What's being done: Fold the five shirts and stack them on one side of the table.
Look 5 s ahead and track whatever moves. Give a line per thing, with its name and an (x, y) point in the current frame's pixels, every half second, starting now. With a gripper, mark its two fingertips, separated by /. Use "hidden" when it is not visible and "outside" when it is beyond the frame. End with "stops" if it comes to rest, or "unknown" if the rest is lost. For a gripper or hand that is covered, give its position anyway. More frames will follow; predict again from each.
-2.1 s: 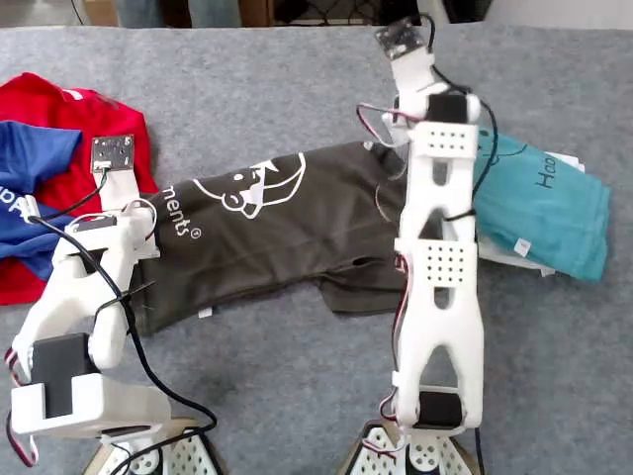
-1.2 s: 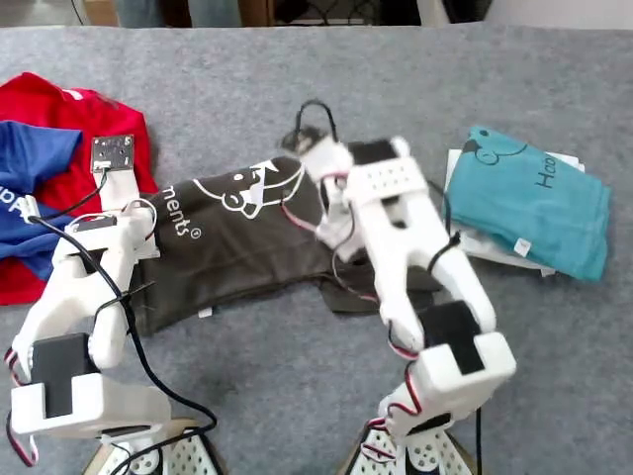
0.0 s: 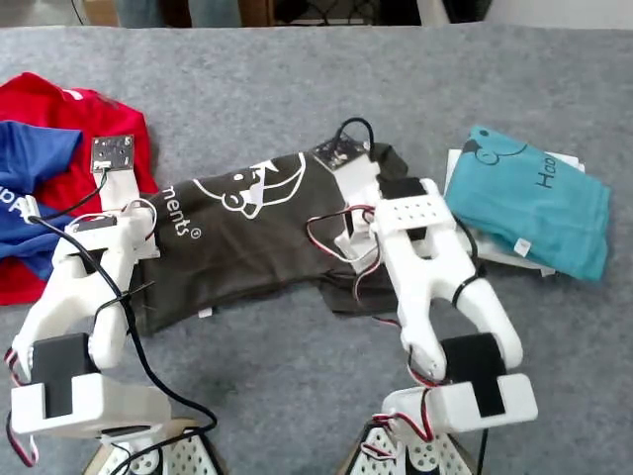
red shirt: (75, 182) (75, 182) (75, 182) (75, 182) (75, 182) (75, 182) (63, 181) (53, 179) (51, 181) (50, 180) (41, 182)
blue shirt: (36, 196) (36, 196) (36, 196) (36, 196) (36, 196) (36, 196) (33, 200) (33, 225) (30, 227) (26, 228) (19, 254)
left gripper: (131, 281)/(129, 271) (131, 281)/(129, 271) (131, 281)/(129, 271) (126, 276)/(124, 266) (103, 248)/(101, 239) (121, 186)/(119, 177) (82, 188)/(79, 179) (25, 212)/(21, 204) (87, 187)/(84, 179) (77, 209)/(74, 200) (31, 228)/(28, 219)
right gripper: (381, 277)/(375, 269) (374, 290)/(368, 282) (372, 289)/(366, 281) (369, 294)/(364, 286) (400, 201)/(396, 192) (378, 189)/(377, 180) (394, 180)/(394, 171) stops

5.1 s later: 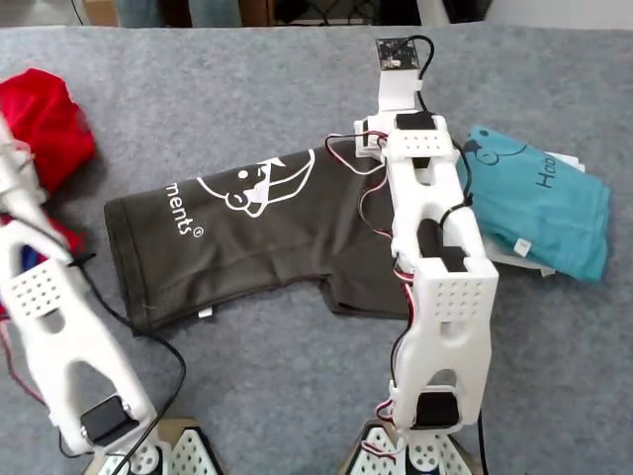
left gripper: (22, 231)/(18, 222) (90, 160)/(89, 151) (123, 203)/(122, 194) (114, 219)/(112, 210) (102, 207)/(100, 198) (137, 297)/(136, 288) (134, 319)/(133, 311) (133, 305)/(132, 297) (132, 292)/(130, 283) (130, 288)/(128, 279) (129, 286)/(127, 277)
right gripper: (397, 179)/(397, 170) (399, 177)/(399, 168) (405, 177)/(402, 168) (411, 169)/(408, 159) (425, 145)/(421, 133) (419, 172)/(411, 157) (418, 202)/(411, 192) (423, 208)/(414, 196) (427, 215)/(417, 201) (422, 254)/(403, 245) (415, 302)/(384, 299)

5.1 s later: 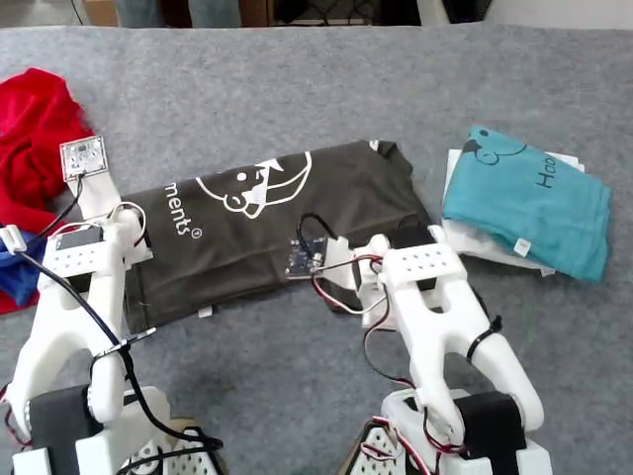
dark grey printed shirt: (279, 236) (279, 236) (278, 235) (277, 234) (272, 230) (268, 228) stops
left gripper: (129, 286)/(127, 277) (129, 287)/(127, 278) (129, 288)/(127, 279) (129, 288)/(127, 279) (129, 288)/(127, 279) (129, 288)/(127, 279) (129, 288)/(127, 279) (129, 288)/(127, 279) (129, 288)/(127, 279) (121, 263)/(118, 247) (121, 277)/(115, 241)
right gripper: (413, 312)/(381, 310) (410, 316)/(389, 315) (407, 312)/(394, 311) (405, 297)/(395, 296) (402, 257)/(393, 256) (398, 225)/(389, 225) (394, 210)/(379, 209) (417, 188)/(393, 182) (415, 201)/(399, 186) (436, 201)/(428, 180) (478, 187)/(472, 165)

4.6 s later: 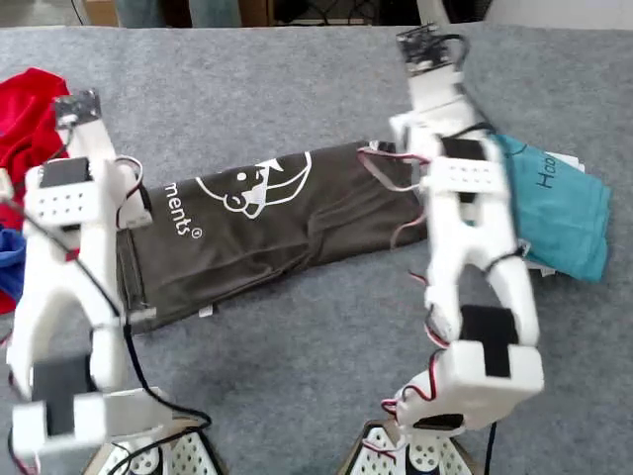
dark grey printed shirt: (267, 227) (267, 227) (267, 227) (267, 227) (266, 226) (265, 225) (273, 221) (308, 213) (331, 209) stops
left gripper: (119, 257)/(116, 238) (122, 282)/(115, 241) (111, 290)/(102, 240) (112, 284)/(102, 237) (113, 277)/(106, 246) (114, 270)/(111, 255) (137, 241)/(136, 233) (216, 207)/(218, 198) (310, 210)/(313, 202) (342, 205)/(345, 197) (337, 186)/(341, 171)
right gripper: (442, 200)/(435, 178) (488, 184)/(482, 161) (488, 184)/(482, 161) (488, 184)/(482, 161) (489, 183)/(483, 160) (490, 182)/(484, 159) (543, 181)/(540, 158) (621, 186)/(622, 163) (627, 188)/(628, 165) (627, 188)/(628, 165) (618, 186)/(619, 163)

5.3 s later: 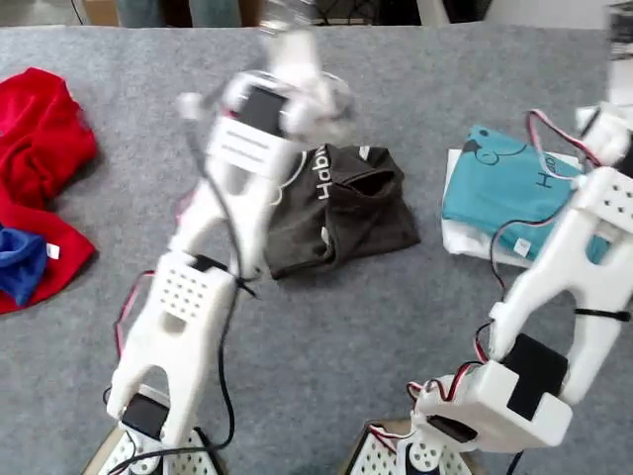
left gripper: (300, 163)/(306, 138) (172, 205)/(166, 181) (169, 207)/(162, 183) stops
right gripper: (605, 182)/(605, 159) (408, 177)/(394, 157) (333, 200)/(316, 184) (356, 200)/(349, 193) (393, 167)/(386, 158) (394, 157)/(377, 140) (348, 189)/(328, 170) (352, 189)/(337, 174) (356, 188)/(346, 178) (378, 202)/(370, 193) (397, 211)/(387, 201)

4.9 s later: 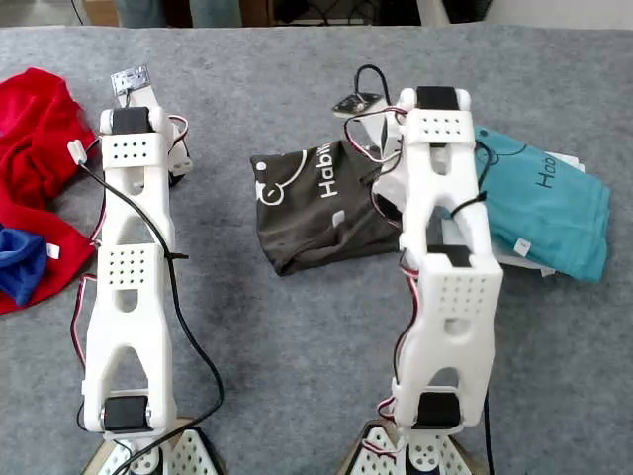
left gripper: (167, 205)/(160, 181) (167, 205)/(160, 181) (167, 205)/(160, 181) (167, 205)/(160, 181) (167, 205)/(160, 181) (167, 205)/(160, 181) (185, 201)/(179, 176) (229, 192)/(227, 163) (253, 186)/(253, 157) (246, 186)/(246, 162) (239, 185)/(240, 166)
right gripper: (407, 220)/(398, 211) (387, 203)/(376, 192) (408, 227)/(401, 218) (435, 205)/(424, 193) (380, 203)/(368, 189) (409, 171)/(400, 161) (430, 168)/(421, 156) (437, 208)/(426, 193) (440, 226)/(429, 208) (438, 210)/(428, 193) (436, 195)/(428, 177)

